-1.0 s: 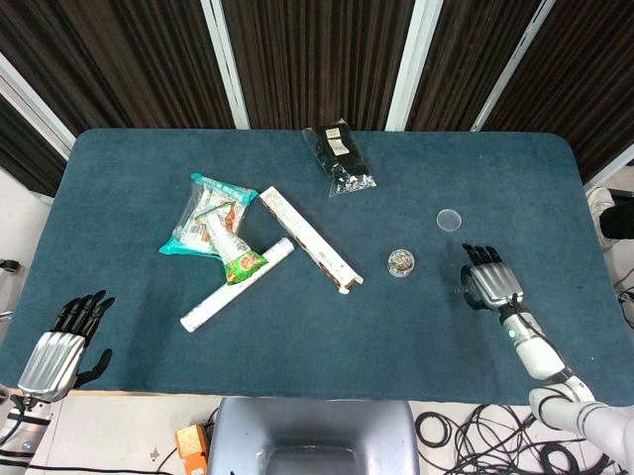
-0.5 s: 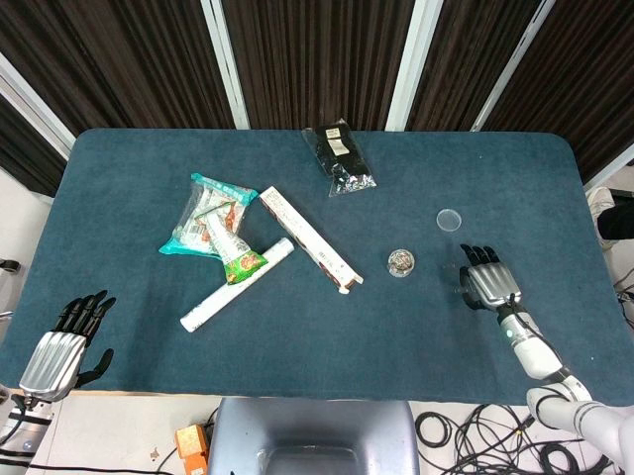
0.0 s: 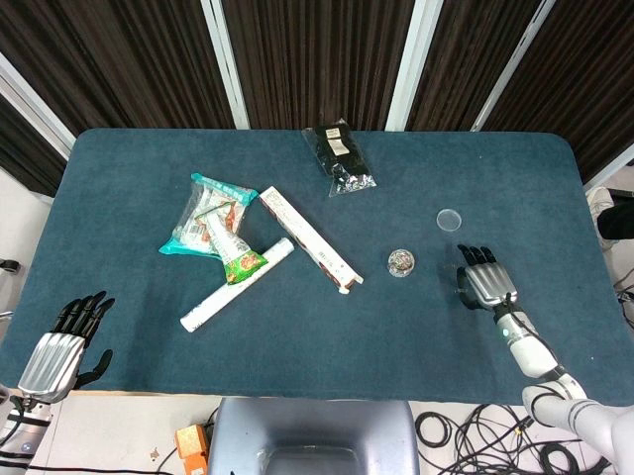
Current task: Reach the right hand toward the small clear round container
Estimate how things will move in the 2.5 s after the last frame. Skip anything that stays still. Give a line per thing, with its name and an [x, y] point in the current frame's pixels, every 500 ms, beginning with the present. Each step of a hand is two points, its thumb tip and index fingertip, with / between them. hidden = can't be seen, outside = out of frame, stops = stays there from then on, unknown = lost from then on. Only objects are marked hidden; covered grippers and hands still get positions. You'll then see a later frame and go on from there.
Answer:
right robot hand: [461, 268]/[459, 245] [461, 266]/[459, 242] [447, 245]/[445, 219] [405, 234]/[404, 207] [403, 237]/[402, 214] [440, 278]/[433, 240]

